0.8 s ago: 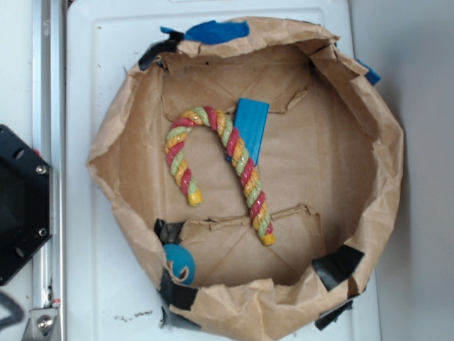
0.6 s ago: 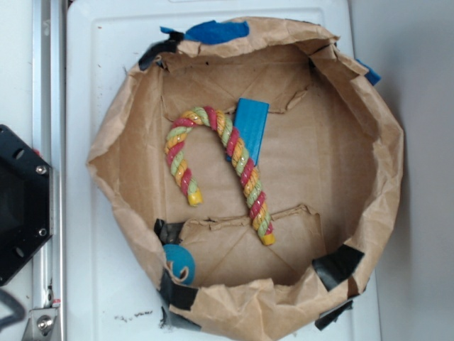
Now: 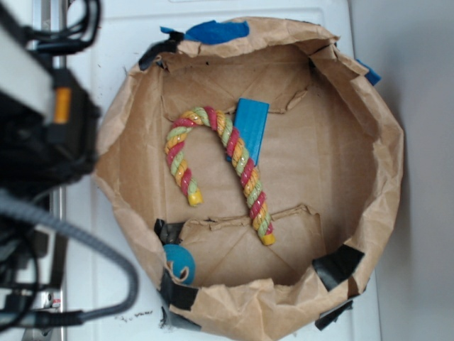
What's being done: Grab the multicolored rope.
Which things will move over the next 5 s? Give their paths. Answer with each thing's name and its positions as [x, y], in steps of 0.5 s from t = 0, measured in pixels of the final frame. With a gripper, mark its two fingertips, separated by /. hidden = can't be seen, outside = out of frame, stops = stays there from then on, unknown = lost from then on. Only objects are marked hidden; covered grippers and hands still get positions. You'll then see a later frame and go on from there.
black robot gripper: [50, 181]/[53, 117] [84, 175]/[93, 113] [151, 179]/[178, 127] [218, 182]/[262, 141] [285, 186]/[346, 155] [264, 173]/[323, 144] [245, 167]/[302, 140] [251, 173]/[306, 146] [241, 190]/[292, 167] [239, 203]/[286, 183] [232, 203]/[277, 184]

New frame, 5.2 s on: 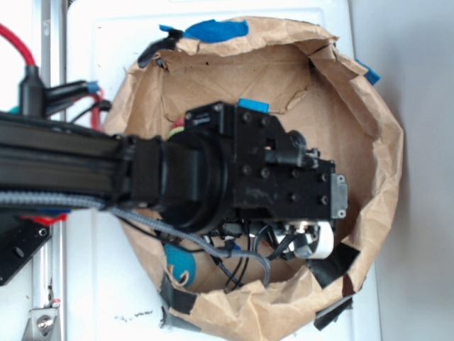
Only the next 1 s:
multicolored rope: [219, 166] [217, 166] [211, 162]
black robot gripper: [228, 202]/[272, 183] [243, 192]/[261, 184] [241, 172]/[260, 164]

